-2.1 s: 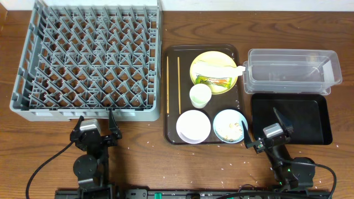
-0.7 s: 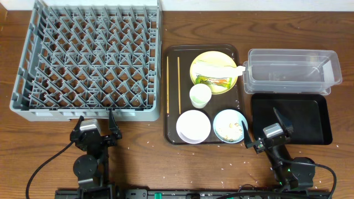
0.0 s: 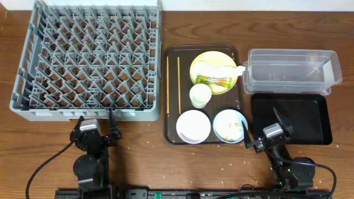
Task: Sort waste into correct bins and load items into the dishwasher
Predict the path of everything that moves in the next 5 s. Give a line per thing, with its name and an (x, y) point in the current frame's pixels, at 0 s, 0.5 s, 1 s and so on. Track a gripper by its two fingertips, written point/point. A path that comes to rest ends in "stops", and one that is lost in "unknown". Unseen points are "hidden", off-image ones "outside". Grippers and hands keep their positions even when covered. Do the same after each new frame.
robot's right gripper: (243, 122)/(272, 109) (243, 122)/(272, 109) (243, 122)/(272, 109) (243, 122)/(272, 109) (241, 121)/(272, 106) (237, 93)/(265, 70) (228, 56)/(248, 35) (214, 72)/(225, 49) (215, 78)/(224, 60) (211, 83)/(217, 71) (215, 74)/(215, 74)

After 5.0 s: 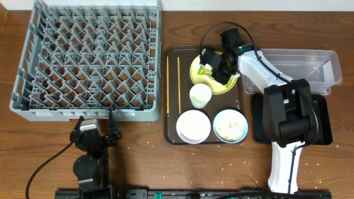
green snack wrapper: (215, 76) (238, 23) (277, 72) (277, 79) (277, 79) (277, 79) (277, 79) (277, 79) (277, 79) hidden hidden
white paper napkin: (221, 70) (246, 28) (294, 74) stops
light blue bowl: (230, 126) (230, 126) (230, 126) (230, 126) (230, 126) (230, 126) (230, 126) (232, 126) (234, 122) (248, 112) (270, 108)
leftover rice scraps: (231, 130) (231, 130) (231, 130) (231, 130) (231, 130) (231, 130) (231, 130) (232, 129) (234, 126) (248, 116) (269, 118)
robot's right gripper: (215, 74)/(215, 74) (245, 20)/(245, 20) (286, 32)/(303, 55) (280, 36)/(297, 53) (224, 70)/(245, 72) (210, 111)/(224, 110) (214, 117)/(224, 118) (214, 127)/(219, 127) (219, 128)/(219, 128) (231, 111)/(231, 111) (275, 100)/(275, 100)

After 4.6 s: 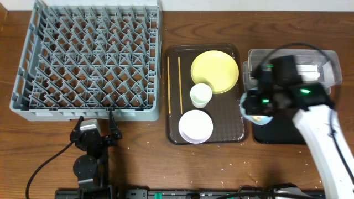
light blue bowl: (257, 107) (275, 109) (291, 110) (290, 104) (293, 104) (295, 105) (281, 97) (240, 97) (226, 103) (231, 108) (230, 113)
leftover rice scraps: (257, 112) (273, 121) (287, 129) (286, 129) (285, 128) stops
robot's right gripper: (244, 105)/(244, 105) (280, 103)/(280, 103) (285, 109)/(285, 109) (285, 105)/(285, 105) (292, 103)/(292, 103) (296, 103)/(296, 103) (290, 97)/(290, 97) (231, 95)/(231, 95) (219, 98)/(219, 98) (217, 112)/(217, 112) (213, 120)/(218, 119)

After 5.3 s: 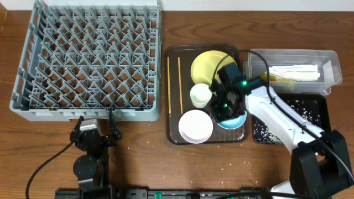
white cup: (201, 96) (201, 96) (201, 96) (200, 71) (189, 65) (172, 71) (162, 79) (157, 81) (153, 73) (150, 63) (140, 60)
robot's left gripper: (82, 116)/(109, 113) (82, 116)/(109, 113) (87, 115)/(113, 113) (112, 81)/(132, 82) (150, 88)/(149, 72) (154, 91)/(151, 78) (154, 91)/(151, 79) (153, 88)/(151, 79) (153, 87)/(152, 81) (149, 74)/(148, 70) (133, 66)/(134, 58)
robot's right gripper: (212, 118)/(219, 116) (206, 93)/(215, 92) (209, 96)/(209, 96) (206, 77)/(206, 77) (198, 54)/(198, 54) (171, 70)/(171, 70) (161, 78)/(161, 78) (157, 80)/(157, 80) (156, 80)/(158, 78) (182, 65)/(189, 67) (194, 72)/(215, 67)

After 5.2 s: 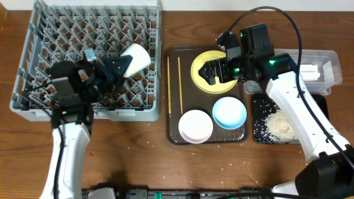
white cup: (136, 60) (130, 77) (135, 90) (140, 99) hidden hidden (139, 99) stops
pale pink bowl: (195, 127) (195, 127) (195, 127) (195, 127) (195, 127) (195, 127) (195, 127) (198, 127) (201, 126) (196, 109) (158, 67)
robot's left gripper: (126, 68)/(128, 59) (116, 85)/(127, 75) (127, 99)/(142, 92) (128, 104)/(146, 96) (134, 94)/(155, 88) (173, 103)/(192, 111) (177, 116)/(195, 122) (185, 122)/(197, 126) (190, 124)/(191, 125) (188, 112)/(189, 112) (140, 61)/(141, 61)
robot's right gripper: (200, 73)/(222, 66) (203, 76)/(227, 70) (204, 77)/(227, 71) (204, 78)/(227, 72) (204, 78)/(227, 71) (212, 74)/(236, 70) (250, 50)/(277, 47) (260, 53)/(288, 50) stops

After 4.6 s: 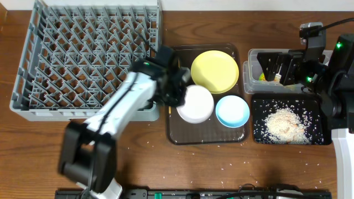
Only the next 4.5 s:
pale pink bowl: (195, 104) (149, 57) (121, 48) (114, 47) (121, 53) (129, 57) (137, 66) (140, 71) stops
robot's left gripper: (183, 102)/(184, 102) (131, 57)/(132, 57) (96, 50)/(97, 50) (101, 52)/(102, 51) (112, 56)/(113, 56) (120, 58)/(120, 58) (129, 65)/(138, 67) (137, 67)/(158, 71) (180, 82)/(202, 81) (208, 94)/(229, 93)

